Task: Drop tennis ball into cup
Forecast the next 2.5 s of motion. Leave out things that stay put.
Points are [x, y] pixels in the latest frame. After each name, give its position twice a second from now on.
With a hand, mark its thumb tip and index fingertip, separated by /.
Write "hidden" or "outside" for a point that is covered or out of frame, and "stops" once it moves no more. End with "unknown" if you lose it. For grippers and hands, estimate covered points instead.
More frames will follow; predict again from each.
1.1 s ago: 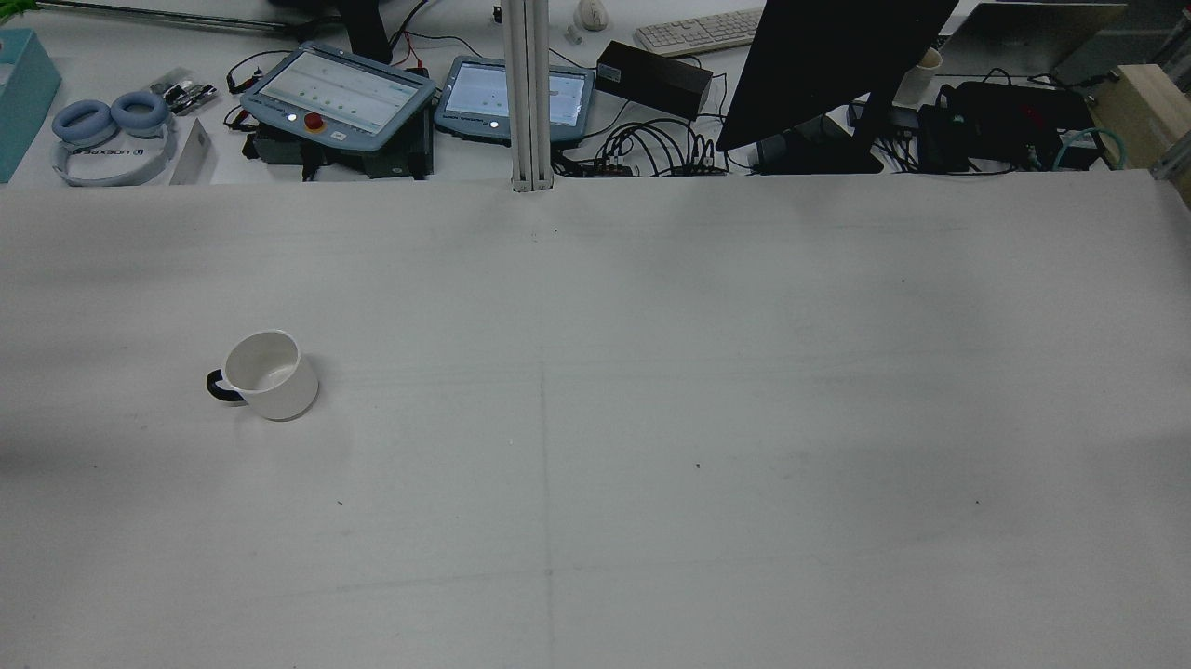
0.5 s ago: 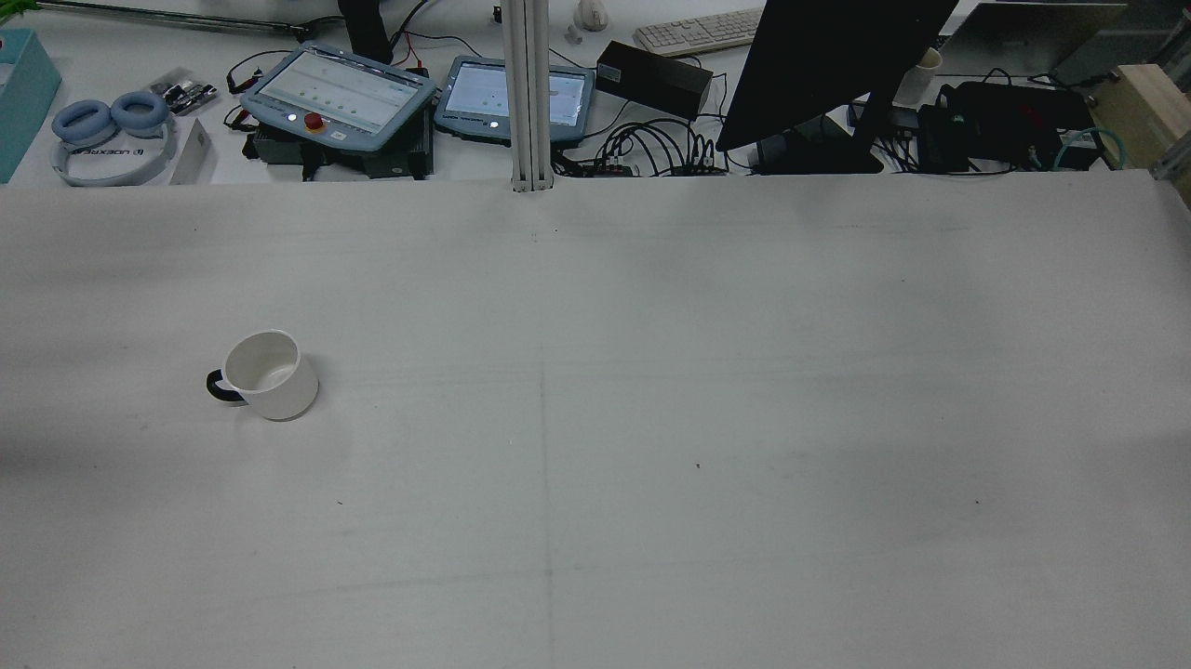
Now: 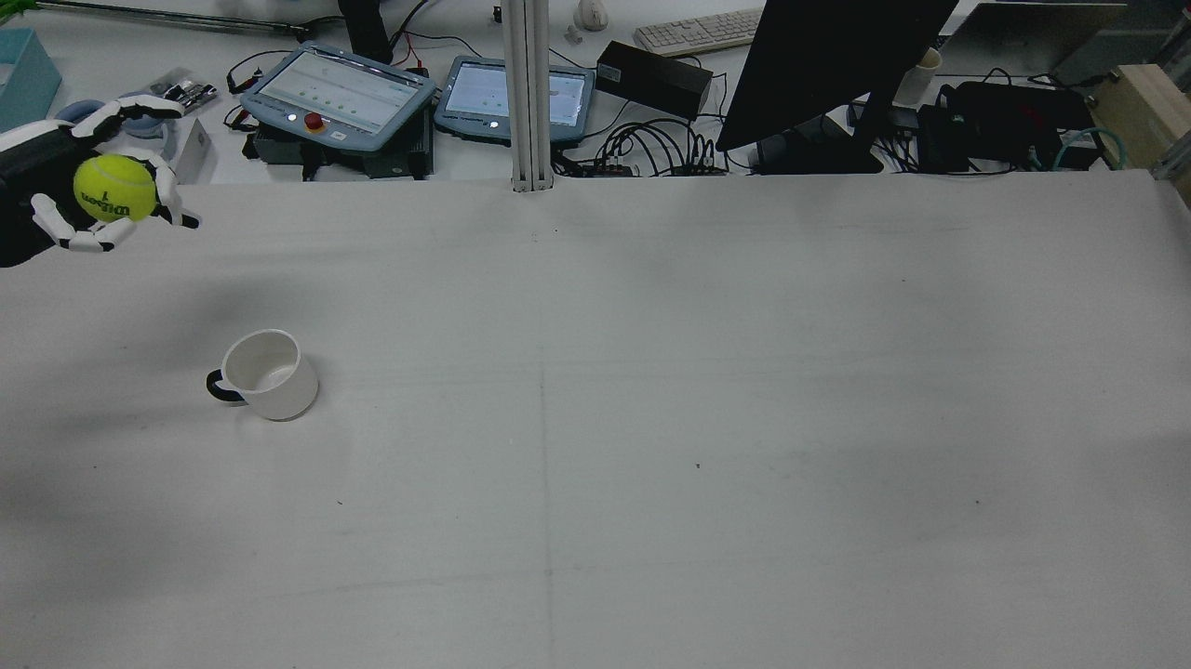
yellow tennis ball: [115, 188] [197, 252] [225, 280] [273, 367] stops
robot hand: [132, 225]/[197, 223] [208, 285]/[265, 278] [232, 300]/[271, 289] [218, 307]/[257, 299] outside outside

